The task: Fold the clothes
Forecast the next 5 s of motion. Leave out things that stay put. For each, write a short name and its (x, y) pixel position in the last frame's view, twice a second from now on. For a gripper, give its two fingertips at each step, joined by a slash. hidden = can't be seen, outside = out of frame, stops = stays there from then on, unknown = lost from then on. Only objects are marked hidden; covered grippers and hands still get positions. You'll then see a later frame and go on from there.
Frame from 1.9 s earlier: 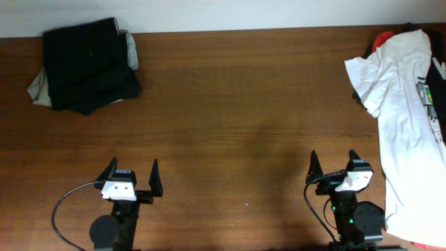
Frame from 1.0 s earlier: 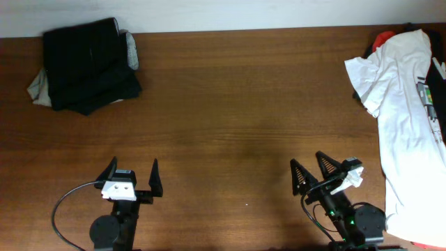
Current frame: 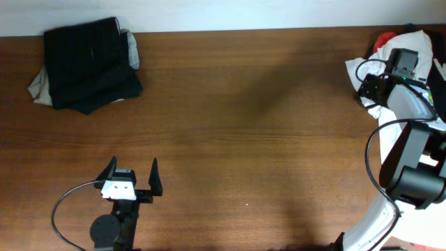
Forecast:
white T-shirt with robot print: (411, 134) (411, 134) (411, 133) (337, 136) (225, 142) (225, 142) (225, 142) (229, 139) (233, 134) stops
robot's right gripper: (366, 88)/(390, 98) (377, 99)/(378, 99) (372, 100)/(374, 101) (263, 67)/(264, 67) (201, 116)/(234, 112) (271, 129)/(292, 131) (304, 161)/(305, 161) (313, 128)/(313, 128) (366, 75)/(366, 75) (295, 100)/(317, 104) (261, 211)/(288, 207)

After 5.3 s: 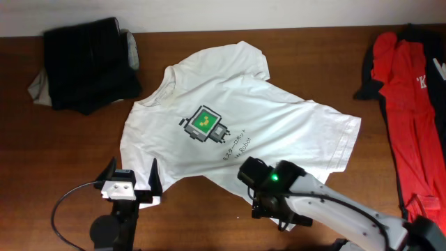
white T-shirt with robot print: (233, 134) (233, 134) (233, 134) (233, 134) (233, 134) (233, 134) (207, 147) (182, 160) (224, 143) (229, 136) (231, 132)
robot's left gripper: (115, 158)/(153, 159) (115, 158)/(153, 159) (115, 158)/(153, 159) (130, 148)/(166, 157) (114, 175)/(144, 157) (117, 199)/(142, 182) (125, 179)/(125, 179) (35, 161)/(35, 161) (108, 49)/(121, 40) (112, 96)/(148, 81) (105, 158)/(144, 142)
robot's right gripper: (264, 212)/(300, 217) (273, 217)/(300, 228) (282, 223)/(283, 223) (282, 219)/(282, 220) (281, 219)/(282, 219) (282, 219)/(282, 219) (278, 200)/(278, 200) (354, 165)/(354, 165) (338, 50)/(351, 59) (322, 92)/(359, 111) (299, 128)/(336, 143)

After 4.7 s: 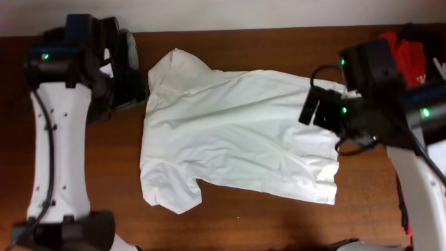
white T-shirt with robot print: (231, 132) (231, 132) (231, 133) (232, 135) (232, 135) (233, 141) (236, 126) stops
robot's left gripper: (106, 114)/(143, 99) (127, 191)/(161, 176) (139, 202)/(168, 187) (147, 195)/(147, 195) (149, 193)/(149, 193) (139, 192)/(139, 192) (144, 140)/(144, 140) (136, 134)/(163, 118) (130, 159)/(130, 159) (148, 146)/(148, 146) (126, 165)/(126, 165)
robot's right gripper: (304, 111)/(345, 127) (307, 136)/(344, 151) (305, 137)/(340, 151) (314, 176)/(335, 190) (326, 197)/(334, 205) (339, 197)/(339, 197) (341, 153)/(341, 153) (316, 138)/(340, 158) (312, 156)/(318, 160) (308, 164)/(309, 165) (315, 170)/(316, 170)

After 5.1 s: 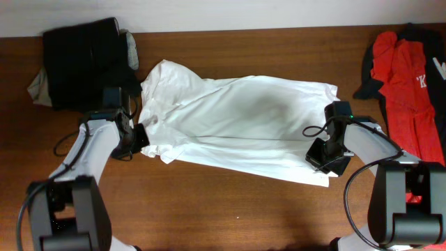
white T-shirt with robot print: (236, 124) (237, 124) (234, 126) (229, 130) stops
robot's left gripper: (136, 149)/(136, 149) (152, 141)/(152, 141) (127, 162)/(127, 162) (125, 175)/(150, 161) (148, 162)/(163, 155) (153, 132)/(153, 132) (137, 139)/(167, 125) (154, 136)/(175, 129) (172, 103)/(177, 101) (160, 140)/(178, 134) (172, 113)/(194, 105)
robot's right gripper: (316, 169)/(316, 170) (316, 169)/(316, 169) (317, 174)/(317, 174) (310, 138)/(337, 152) (308, 139)/(336, 152) (308, 141)/(335, 154) (308, 141)/(335, 154) (308, 143)/(335, 156) (308, 143)/(335, 156) (306, 153)/(332, 165) (306, 153)/(332, 166)

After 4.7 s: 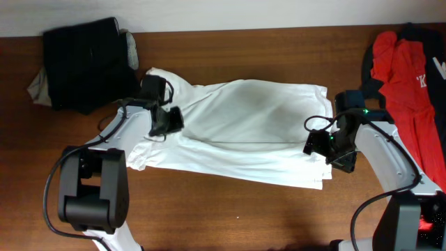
white T-shirt with robot print: (229, 130) (229, 130) (229, 130) (228, 133) (226, 136) (225, 140) (224, 141) (224, 141) (224, 141) (224, 141) (231, 144)
robot's left gripper: (173, 129)/(180, 127) (160, 109)/(183, 100) (172, 146)/(175, 146) (165, 158)/(165, 158) (151, 161)/(151, 161) (141, 185)/(141, 185) (124, 171)/(146, 160) (121, 172)/(151, 156) stops
robot's right gripper: (306, 153)/(332, 165) (306, 153)/(332, 167) (310, 167)/(317, 171) (308, 184)/(311, 186) (310, 188)/(310, 188) (339, 190)/(339, 190) (311, 170)/(311, 170) (305, 182)/(305, 182) (303, 183)/(303, 183) (305, 188)/(305, 188) (310, 190)/(310, 190)

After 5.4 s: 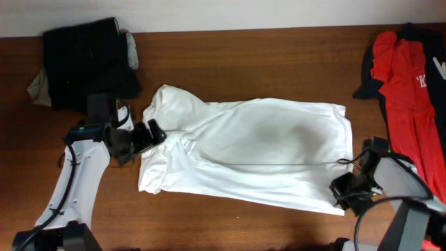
robot's left gripper: (138, 152)/(165, 136) (166, 92)/(194, 88) (156, 97)/(183, 98) (159, 90)/(184, 91) (165, 96)/(185, 97) (161, 95)/(181, 97) (166, 99)/(181, 100) (173, 99)/(173, 99) (169, 92)/(169, 92) (169, 100)/(169, 100) (169, 101)/(169, 101)
robot's right gripper: (335, 206)/(335, 206) (322, 186)/(342, 206) (322, 186)/(342, 205) (322, 184)/(342, 203) (322, 184)/(342, 203) (323, 184)/(341, 202) (323, 184)/(341, 201) (324, 184)/(340, 200) (323, 180)/(340, 197) (342, 108)/(362, 123) (332, 108)/(350, 115)

